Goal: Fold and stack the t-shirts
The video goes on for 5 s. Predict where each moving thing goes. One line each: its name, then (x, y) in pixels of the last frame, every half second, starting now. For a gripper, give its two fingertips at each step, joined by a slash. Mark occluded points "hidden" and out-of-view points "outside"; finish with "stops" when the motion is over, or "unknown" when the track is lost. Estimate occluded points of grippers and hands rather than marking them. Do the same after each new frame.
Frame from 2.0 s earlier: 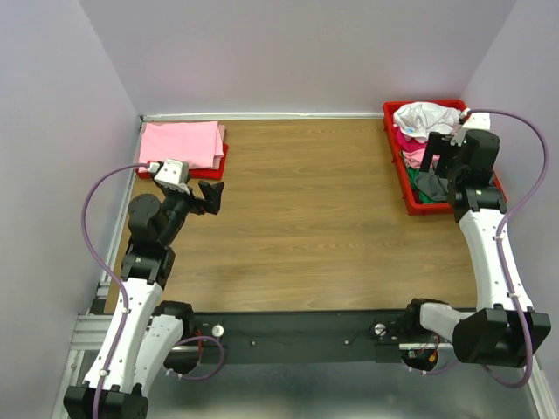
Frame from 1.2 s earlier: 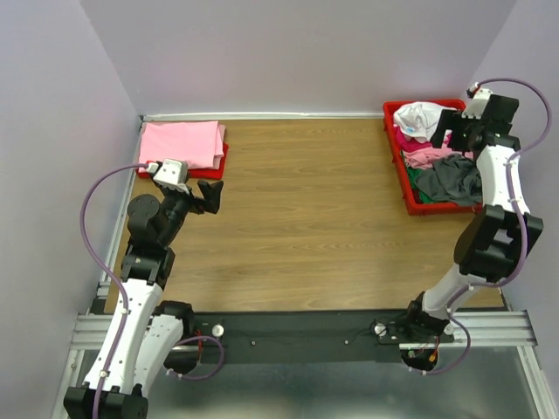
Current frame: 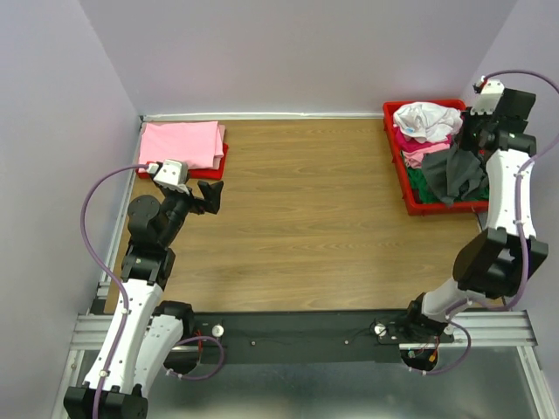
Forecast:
dark grey t-shirt: (454, 173) (408, 169) (332, 209) (323, 224) (316, 237) (316, 236) (316, 236) (316, 235) (315, 234) (325, 226) (317, 203)
robot's left gripper: (192, 173)/(221, 180) (192, 173)/(221, 180) (194, 172)/(223, 181) (220, 179)/(244, 192) (261, 236)/(276, 238) (258, 251)/(271, 244) (264, 243)/(264, 243) (265, 230)/(265, 230) (266, 229)/(266, 229) (258, 213)/(258, 213) (230, 170)/(230, 170)
robot's right gripper: (457, 138)/(457, 138) (413, 123)/(413, 123) (366, 147)/(366, 147) (353, 188)/(370, 174) (350, 241)/(358, 221) (350, 240)/(359, 220) (351, 240)/(359, 220) (354, 238)/(365, 225) (353, 238)/(354, 237) (367, 192)/(367, 192) (382, 159)/(382, 159)

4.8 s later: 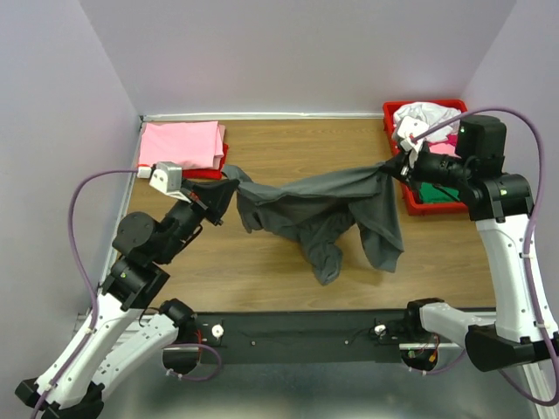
dark grey t-shirt: (325, 212) (304, 188) (293, 144) (293, 132) (330, 226) (332, 243) (333, 246) (333, 246) (310, 233) (292, 221) (291, 219)
robot's left gripper: (238, 178)/(238, 178) (221, 150)/(221, 150) (205, 78)/(205, 78) (204, 97)/(204, 97) (259, 268)/(264, 272) (257, 229)/(272, 234) (285, 150)/(297, 153) (287, 164)/(295, 166) (264, 168)/(264, 168) (236, 134)/(248, 135) (226, 206)/(242, 205)
robot's right gripper: (379, 166)/(379, 166) (386, 139)/(386, 139) (386, 86)/(386, 86) (393, 115)/(393, 115) (394, 255)/(400, 230) (372, 222)/(386, 203) (375, 217)/(391, 207) (374, 215)/(388, 204) (374, 215)/(388, 203) (375, 214)/(390, 206) (382, 233)/(394, 219)

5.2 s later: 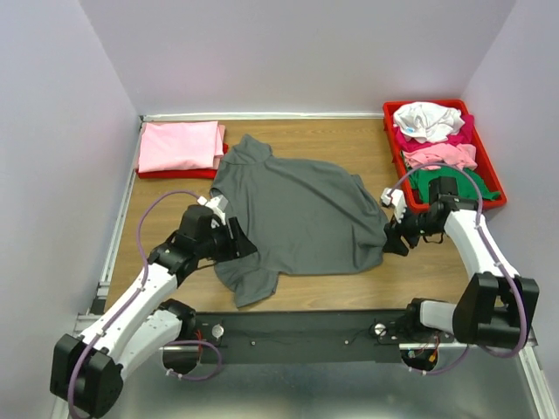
dark grey t-shirt: (291, 219) (291, 219) (291, 219) (289, 215) (288, 215) (288, 216) (288, 216) (290, 213) (293, 204) stops
robot's left gripper: (242, 250)/(255, 247) (241, 273)/(259, 269) (243, 280)/(260, 277) (254, 279)/(265, 278) (257, 268)/(273, 269) (253, 283)/(269, 282) (257, 280)/(272, 279) (267, 265)/(267, 265) (267, 242)/(267, 242) (267, 252)/(267, 252) (266, 253)/(266, 253)
robot's right gripper: (383, 249)/(390, 235) (389, 244)/(398, 237) (389, 244)/(390, 244) (393, 198)/(404, 189) (385, 223)/(397, 214) (382, 240)/(393, 230) (382, 238)/(391, 231) (391, 219)/(391, 219) (384, 236)/(392, 222) (381, 253)/(385, 236) (381, 241)/(381, 241)

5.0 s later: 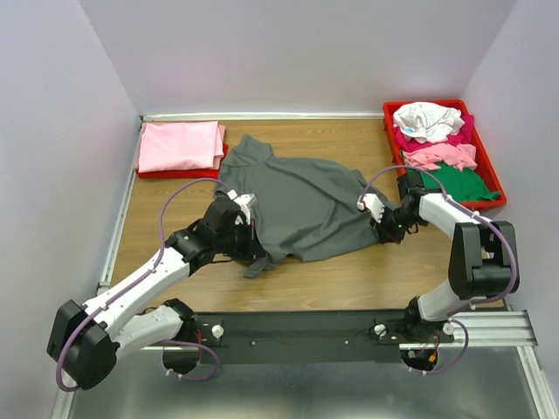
dark grey t-shirt: (293, 206) (299, 205) (318, 178) (311, 105) (299, 203) (297, 229) (297, 230) (297, 230) (303, 238) (306, 241) (306, 242)
robot's left gripper: (266, 254)/(266, 254) (264, 249)/(264, 249) (240, 132)/(240, 132) (228, 47)/(228, 47) (255, 245)/(255, 245) (242, 241)/(254, 245) (208, 184)/(228, 182) (217, 208)/(231, 207) (244, 243)/(256, 240) (252, 275)/(263, 270) (247, 276)/(258, 270)
robot's right gripper: (380, 241)/(380, 241) (389, 230)/(389, 230) (394, 121)/(394, 121) (420, 66)/(420, 66) (398, 221)/(398, 221) (384, 233)/(391, 216) (364, 204)/(373, 197) (372, 206)/(376, 204) (391, 235)/(394, 233) (382, 185)/(391, 177) (377, 189)/(381, 180)

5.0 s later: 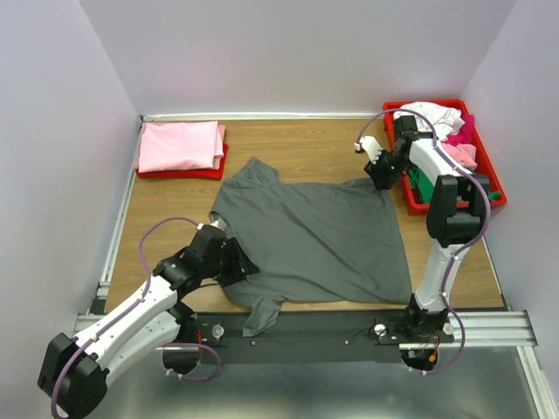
robot's left gripper: (247, 276)/(258, 270) (252, 244)/(265, 243) (244, 226)/(258, 228) (240, 220)/(257, 222) (224, 189)/(244, 191) (227, 163)/(237, 163) (235, 169)/(243, 170) (245, 158)/(253, 160) (250, 167)/(250, 167) (239, 166)/(239, 166) (240, 167)/(246, 168)
robot's right gripper: (377, 189)/(381, 180) (379, 189)/(379, 181) (379, 191)/(378, 184) (378, 185)/(378, 185) (381, 170)/(381, 170) (380, 173)/(380, 173) (387, 180)/(387, 180) (390, 210)/(390, 210) stops

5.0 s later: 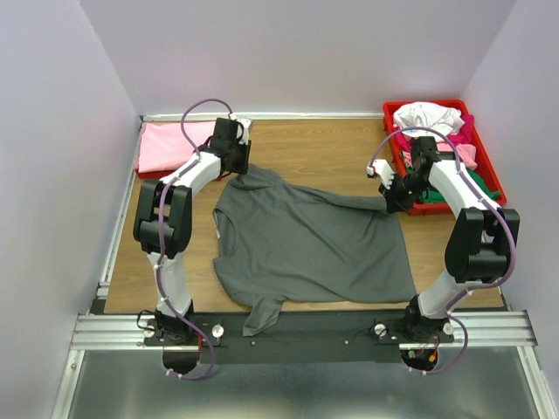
dark grey t-shirt: (305, 245) (305, 245) (305, 245) (304, 240) (305, 190) (291, 133) (276, 155) (302, 226) (294, 230) (291, 212) (291, 210)
robot's left gripper: (240, 167)/(246, 168) (235, 143)/(243, 144) (246, 167)/(252, 168) (252, 155)/(252, 155) (237, 99)/(237, 99) (139, 53)/(139, 53) (71, 57)/(71, 57) (211, 103)/(211, 103) (242, 125)/(242, 125) (240, 123)/(240, 123) (235, 118)/(235, 118)
robot's right gripper: (388, 211)/(388, 211) (387, 211)/(387, 211) (387, 211)/(387, 211) (387, 211)/(387, 211) (399, 143)/(399, 143) (467, 51)/(467, 51) (544, 17)/(544, 17) (405, 133)/(405, 133) (367, 166)/(367, 166) (373, 150)/(373, 150) (377, 151)/(377, 151)

